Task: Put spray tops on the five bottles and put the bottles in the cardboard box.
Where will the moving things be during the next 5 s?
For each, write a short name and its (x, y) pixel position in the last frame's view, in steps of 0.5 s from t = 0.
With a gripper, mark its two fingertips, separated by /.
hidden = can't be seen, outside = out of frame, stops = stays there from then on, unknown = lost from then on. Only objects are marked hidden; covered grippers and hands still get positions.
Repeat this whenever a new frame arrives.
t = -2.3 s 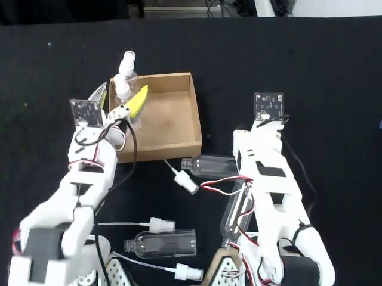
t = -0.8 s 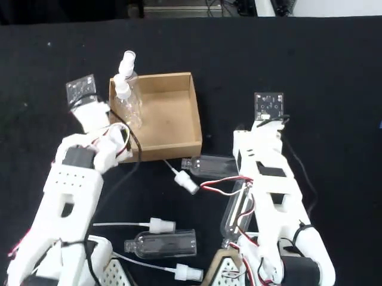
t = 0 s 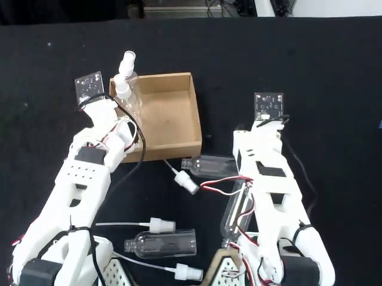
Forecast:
left gripper: (106, 126)/(131, 127) (107, 119)/(134, 118) (112, 119)/(137, 120) (113, 113)/(142, 118) (110, 112)/(142, 116) (111, 114)/(141, 119) (111, 117)/(139, 120) (110, 117)/(137, 120) (108, 117)/(131, 118) (106, 114)/(130, 115) (105, 111)/(129, 113)

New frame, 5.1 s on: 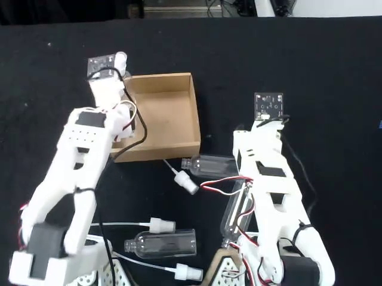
clear plastic bottle: (161, 244) (161, 244) (161, 244) (161, 244) (160, 242) (157, 233) (143, 218) (86, 190) (35, 195) (36, 205) (38, 214)
white spray top with tube: (136, 225) (136, 225) (136, 225) hidden hidden hidden hidden (139, 211) (137, 214) stops
left gripper: (105, 111)/(128, 112) (95, 129)/(117, 132) (110, 188)/(140, 208) (135, 209)/(149, 240) (153, 225)/(155, 264) (150, 220)/(151, 250) (136, 209)/(138, 233) (76, 184)/(85, 206) (28, 187)/(45, 197) (32, 203)/(39, 195) (36, 218)/(32, 193)
right gripper: (241, 126)/(258, 127) (241, 126)/(258, 127) (248, 126)/(264, 127) (260, 123)/(275, 127) (269, 121)/(284, 126) stops

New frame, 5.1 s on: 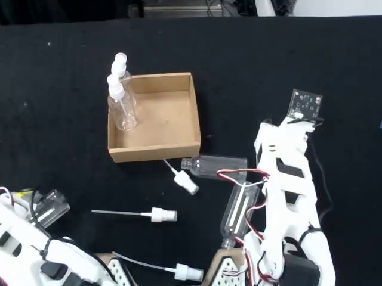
clear plastic bottle: (38, 216) (52, 206) (66, 195) (72, 196) (72, 203) (71, 203) (51, 204) (26, 206) (11, 208) (8, 210) (7, 212)
white spray top with tube: (137, 214) (139, 210) (140, 206) stops
left gripper: (37, 222)/(31, 192) (39, 213)/(37, 188) (41, 205)/(43, 184) (53, 201)/(59, 173) (53, 201)/(61, 170) (57, 207)/(68, 178) (37, 205)/(50, 178) (11, 200)/(26, 175) (7, 209)/(35, 192) (7, 213)/(38, 201) (6, 215)/(37, 207)

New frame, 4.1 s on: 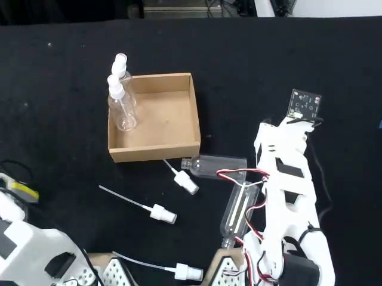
clear plastic bottle: (8, 209) (8, 210) (7, 212) (17, 207) (27, 200) (41, 190) (51, 178) (40, 156) (30, 153) (24, 153) (18, 153)
left gripper: (7, 212)/(38, 196) (7, 214)/(38, 202) (6, 216)/(37, 208) (15, 207)/(45, 200) (23, 194)/(52, 188) (35, 179)/(62, 176) (41, 164)/(67, 164) (23, 142)/(50, 138) (10, 142)/(37, 134) (3, 141)/(28, 133) (2, 145)/(16, 132)
right gripper: (269, 120)/(284, 125) (269, 120)/(284, 125) (269, 120)/(284, 125) (269, 120)/(284, 125) (269, 120)/(284, 125) (268, 121)/(283, 126) (268, 122)/(283, 126) (268, 123)/(283, 127) (239, 138)/(254, 137) (182, 180)/(196, 167) (169, 201)/(180, 184)

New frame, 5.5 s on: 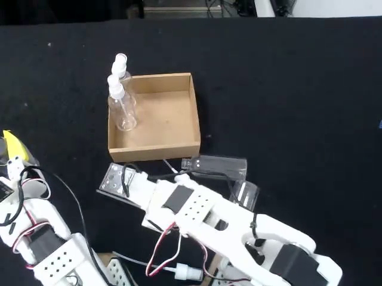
clear plastic bottle: (12, 154) (12, 154) (16, 151) (25, 142) (35, 134) stops
white spray top with tube: (139, 207) (139, 207) (168, 196) (240, 170) (313, 145) hidden hidden (322, 165) (323, 174) (326, 175) (328, 180)
left gripper: (0, 149)/(4, 130) (0, 149)/(4, 130) (2, 145)/(10, 127) (7, 136)/(24, 119) (12, 128)/(39, 111) (13, 125)/(42, 109) stops
right gripper: (156, 222)/(165, 201) (157, 219)/(163, 205) (181, 208)/(187, 200) (241, 185)/(249, 183) (301, 162)/(311, 165) (311, 160)/(322, 165) (310, 168)/(321, 173) (311, 178)/(321, 183) (311, 179)/(320, 186) (310, 180)/(315, 177) (309, 182)/(313, 171)

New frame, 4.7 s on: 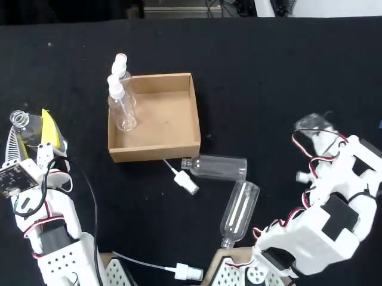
clear plastic bottle: (38, 133) (38, 133) (37, 131) (36, 129) (38, 128) (60, 128) (112, 129) (145, 137) (154, 139) (151, 133) (151, 134)
white spray top with tube: (328, 176) (327, 184) (324, 192) (319, 186) (296, 160) (265, 126) (252, 100) (228, 71) (198, 52) (152, 51) (143, 56)
left gripper: (13, 125)/(42, 109) (13, 125)/(42, 109) (12, 124)/(41, 108) (11, 121)/(41, 105) (13, 120)/(43, 104) (36, 119)/(68, 106) (93, 115)/(126, 112) (131, 118)/(164, 121) (139, 118)/(173, 123) (134, 112)/(169, 122) (135, 114)/(170, 124)
right gripper: (310, 182)/(313, 171) (308, 182)/(314, 172) (306, 185)/(315, 176) (304, 171)/(314, 164) (282, 132)/(300, 128) (246, 97)/(271, 93) (231, 74)/(258, 69) (204, 48)/(234, 40) (171, 30)/(204, 21) (122, 30)/(155, 17) (115, 37)/(145, 23)

